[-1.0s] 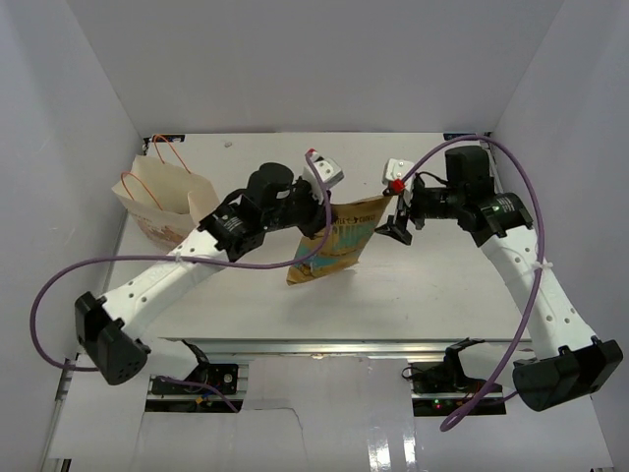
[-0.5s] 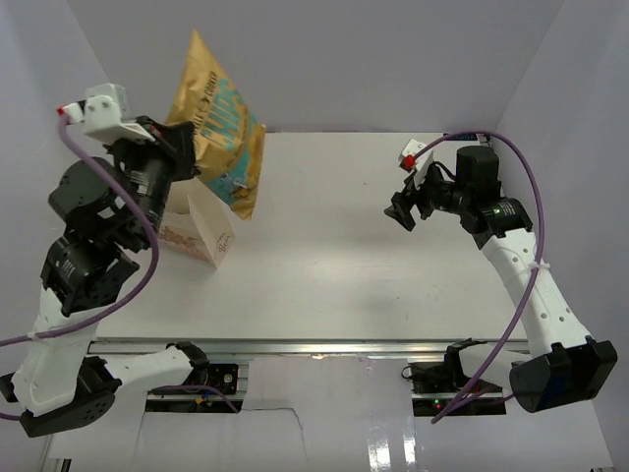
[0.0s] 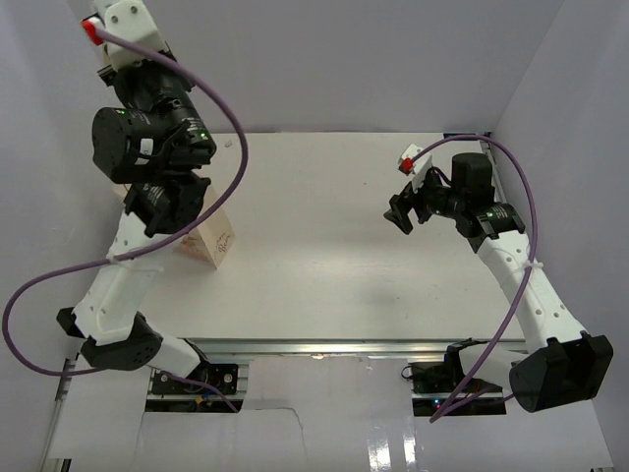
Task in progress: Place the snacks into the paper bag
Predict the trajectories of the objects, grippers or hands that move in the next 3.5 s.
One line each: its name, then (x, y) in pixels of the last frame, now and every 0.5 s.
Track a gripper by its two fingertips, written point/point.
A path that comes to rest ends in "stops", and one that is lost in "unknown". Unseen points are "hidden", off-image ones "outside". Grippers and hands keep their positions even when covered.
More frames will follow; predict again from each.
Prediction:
brown and teal chip bag: hidden (93, 51) (118, 91) (154, 143) (162, 153) (179, 172) (191, 197) (195, 214)
paper bag with orange handles: (177, 210) (177, 210) (177, 210) (177, 210) (182, 212) (196, 220) (204, 228) (206, 232)
robot's left gripper: (132, 43)/(132, 43) (103, 44)/(103, 44) (124, 81)/(124, 81) (157, 131)/(157, 131) (162, 147)/(162, 147) (166, 160)/(166, 160) (167, 191)/(203, 180) (200, 132)/(237, 135)
robot's right gripper: (385, 214)/(406, 188) (385, 215)/(406, 189) (392, 220)/(414, 195) (395, 223)/(417, 198) (394, 223)/(416, 199) (393, 225)/(414, 200) (392, 231)/(413, 207) (400, 226)/(425, 205)

